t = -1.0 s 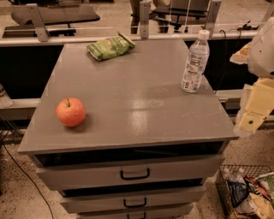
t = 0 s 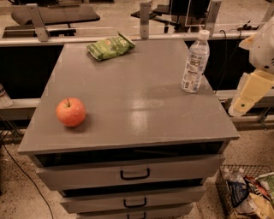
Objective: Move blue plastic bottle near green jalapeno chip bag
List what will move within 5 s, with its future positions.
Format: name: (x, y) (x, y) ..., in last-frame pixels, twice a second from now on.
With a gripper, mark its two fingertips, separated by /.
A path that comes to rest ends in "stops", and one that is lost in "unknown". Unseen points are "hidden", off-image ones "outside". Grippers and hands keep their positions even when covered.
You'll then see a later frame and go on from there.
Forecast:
clear plastic water bottle: (196, 63) (196, 63) (196, 63) (196, 62) (198, 61) (199, 60) (205, 51) (214, 39) (212, 30) (197, 21) (182, 18)
robot gripper with yellow fingers: (235, 113)/(240, 44) (224, 102)/(237, 43) (213, 92)/(234, 41) (205, 83)/(228, 41) (199, 76)/(216, 44) (194, 68)/(205, 48) (198, 58)/(208, 41) (206, 46)/(218, 28) (205, 37)/(217, 19) (190, 23)/(201, 9) (175, 19)/(186, 8)

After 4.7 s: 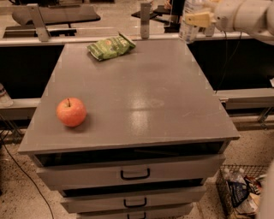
clear plastic water bottle: (191, 18) (178, 18) (165, 24) (155, 29) (150, 27) (147, 27) (145, 30) (144, 32) stops
robot gripper with yellow fingers: (185, 19)/(195, 6) (170, 20)/(181, 9) (158, 27)/(168, 16) (148, 32)/(158, 22) (143, 30)/(153, 20) (140, 29)/(149, 20) (137, 31)/(147, 23) (135, 34)/(146, 24) (132, 39)/(143, 22) (153, 33)/(165, 19) (185, 24)/(199, 15)

